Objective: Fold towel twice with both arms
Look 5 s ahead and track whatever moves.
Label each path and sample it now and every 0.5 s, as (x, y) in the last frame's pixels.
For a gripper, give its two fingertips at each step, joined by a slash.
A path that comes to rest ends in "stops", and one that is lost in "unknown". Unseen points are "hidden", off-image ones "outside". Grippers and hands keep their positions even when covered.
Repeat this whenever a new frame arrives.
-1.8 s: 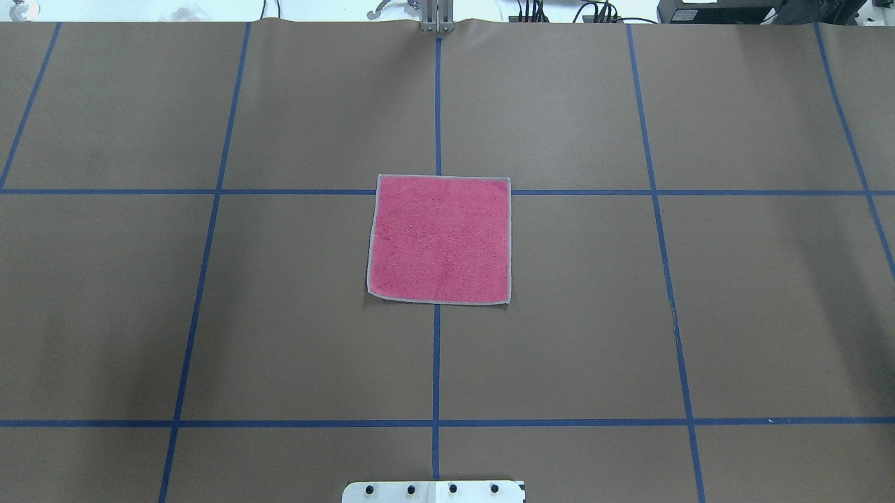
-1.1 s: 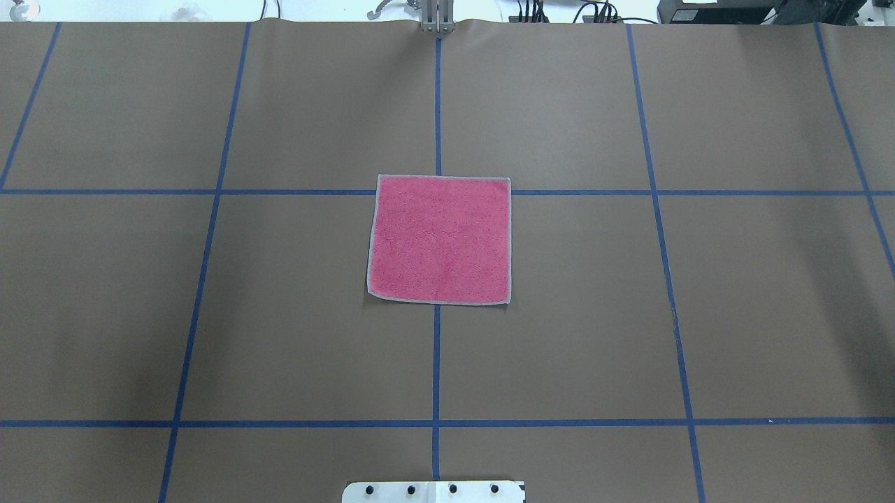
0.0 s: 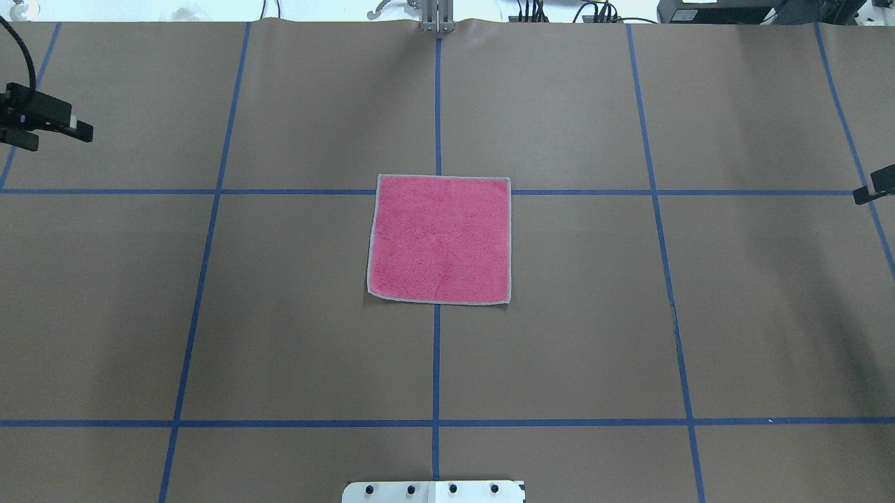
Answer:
robot's left gripper: (43, 143)/(93, 135) (42, 129)/(91, 124) (44, 123)/(93, 119) (61, 127)/(110, 121) (143, 176)/(194, 161) (221, 225)/(273, 207) (256, 251)/(307, 231) (264, 258)/(314, 237) stops
robot's right gripper: (856, 199)/outside (852, 199)/outside (833, 192)/(880, 196) (760, 178)/(808, 189) (646, 194)/(696, 208) (562, 240)/(612, 257) (515, 275)/(564, 297) (493, 281)/(536, 312) (484, 285)/(517, 313) (487, 286)/(517, 312) (495, 293)/(512, 307)

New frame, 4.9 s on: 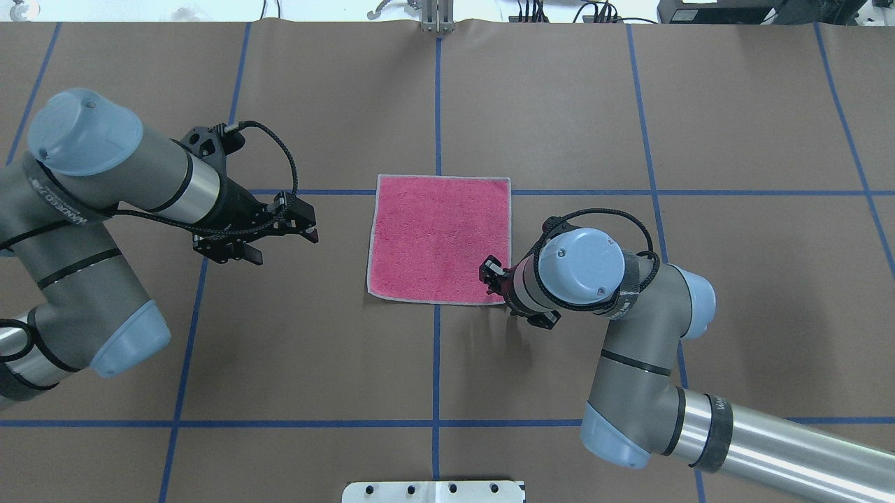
robot's left gripper: (264, 259)/(315, 239) (264, 260)/(315, 239) (291, 273)/(339, 247) (338, 315)/(385, 289) (350, 315)/(390, 295) (357, 314)/(386, 299) (364, 312)/(387, 301) (368, 311)/(387, 301) (374, 307)/(383, 303) (382, 298)/(382, 298) (386, 299)/(386, 299)
robot's right gripper: (492, 290)/(515, 310) (503, 298)/(506, 301) (510, 299)/(510, 299) stops

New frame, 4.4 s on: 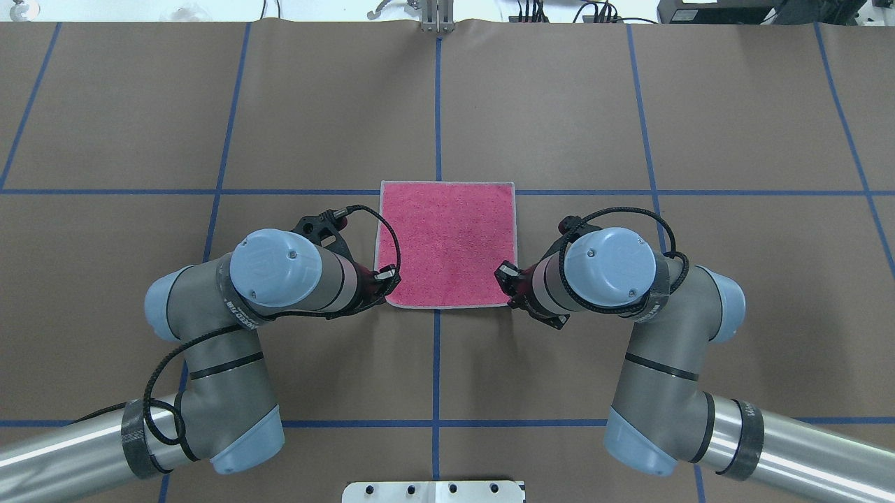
pink and grey towel: (446, 243) (447, 248) (444, 261) (438, 278) (437, 289) (438, 296) (439, 281) (439, 274) (439, 268) stops
robot's left gripper: (382, 299)/(382, 299) (386, 298)/(386, 298) (383, 317)/(383, 317) (374, 337)/(374, 337) (374, 346)/(374, 346) (378, 347)/(378, 347) (376, 310)/(376, 310) (381, 280)/(381, 280) (377, 261)/(377, 261) (382, 250)/(382, 250) (381, 245)/(381, 245)
robot's right gripper: (513, 302)/(513, 302) (514, 301)/(514, 301) (515, 304)/(515, 304) (513, 325)/(513, 325) (506, 347)/(506, 347) (505, 350)/(505, 350) (511, 307)/(511, 307) (509, 273)/(509, 273) (507, 257)/(507, 257) (505, 255)/(505, 255) (501, 251)/(501, 251)

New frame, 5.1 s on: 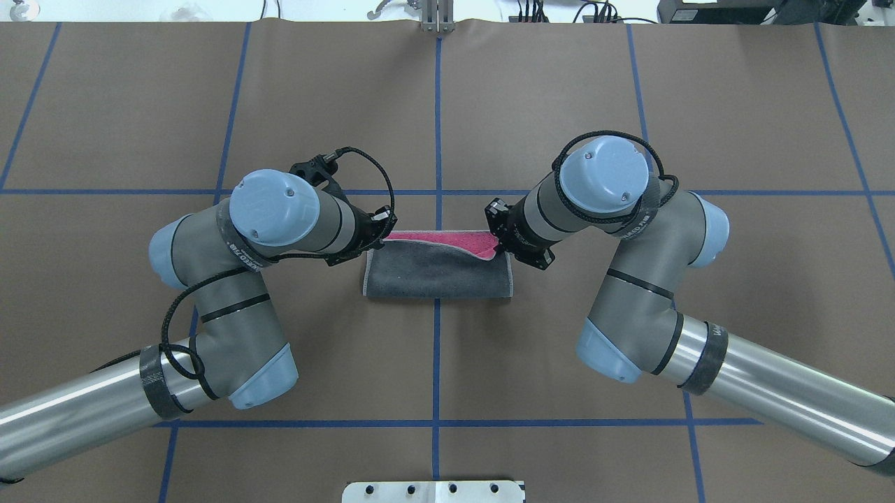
pink and grey towel: (439, 264) (438, 263) (438, 263) (438, 263) (438, 263) (438, 263) (438, 263) (437, 264) (434, 271) (429, 285) (429, 314)
robot's left gripper: (380, 243)/(380, 243) (376, 240)/(376, 240) (375, 240)/(375, 240) (357, 238)/(383, 219) (346, 246)/(387, 216) stops
robot's right gripper: (500, 249)/(500, 249) (502, 244)/(502, 244) (484, 225)/(506, 248) (481, 207)/(515, 245) (482, 208)/(515, 248) (487, 243)/(514, 278) (494, 260)/(516, 289) (498, 271)/(514, 292) (500, 287)/(501, 287) (482, 325)/(482, 325) (452, 373)/(453, 375)

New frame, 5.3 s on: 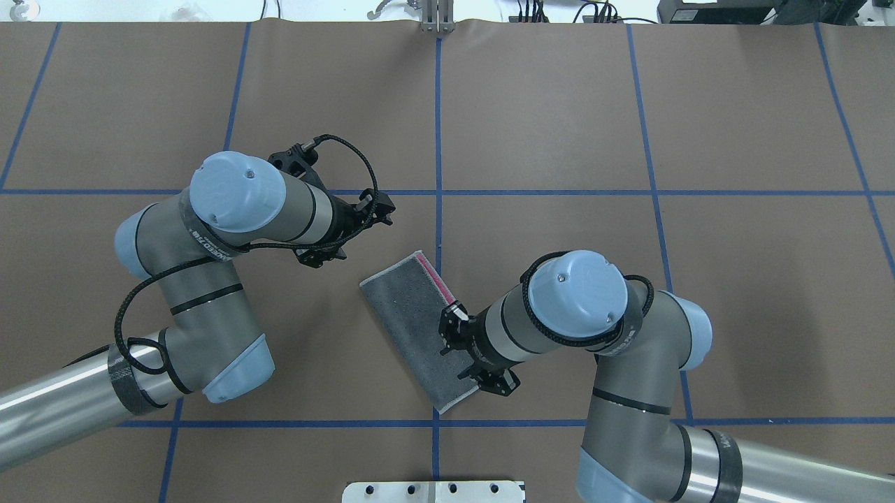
robot's left gripper: (346, 253)/(388, 221) (346, 270)/(385, 244) (352, 287)/(382, 267) (366, 316)/(392, 301) (366, 312)/(386, 302) (367, 316)/(387, 305) (365, 309)/(385, 299) (364, 309)/(384, 299) (366, 309)/(382, 300) (369, 307)/(380, 302) (375, 301)/(376, 301)
robot's right gripper: (447, 355)/(460, 373) (467, 273)/(501, 320) (476, 257)/(509, 304) (486, 240)/(520, 286) (489, 239)/(523, 284) (490, 239)/(524, 284) (490, 239)/(524, 285) stops

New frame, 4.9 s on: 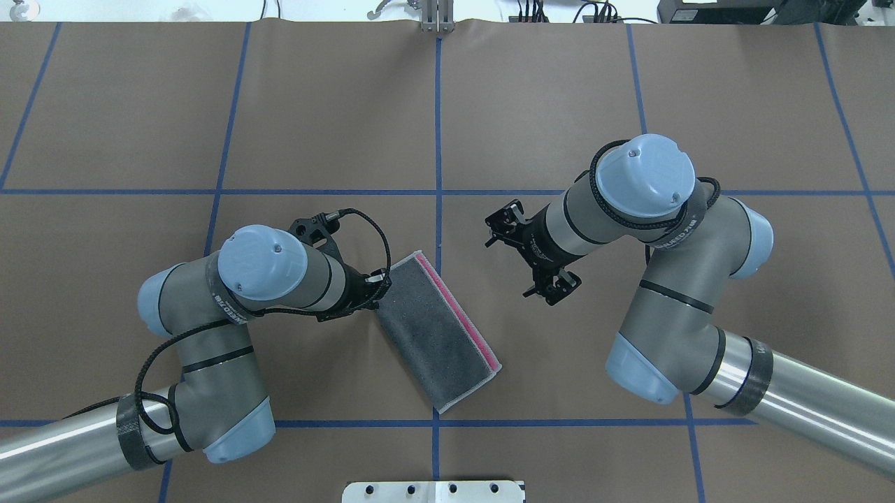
pink and grey towel: (429, 331) (430, 319) (423, 289) (418, 262) (417, 253) stops
robot's left gripper: (375, 304)/(375, 304) (383, 278)/(383, 278) (392, 240)/(392, 240) (399, 204)/(400, 203) (377, 206)/(404, 190) (337, 245)/(376, 219) (369, 293)/(390, 277) (365, 306)/(384, 292) (368, 316)/(387, 302) (369, 320)/(387, 307) (374, 324)/(390, 313)
robot's right gripper: (491, 246)/(526, 291) (492, 245)/(527, 290) (498, 241)/(532, 286) (502, 239)/(536, 284) (508, 227)/(542, 273) (550, 198)/(585, 241) (572, 198)/(608, 239) stops

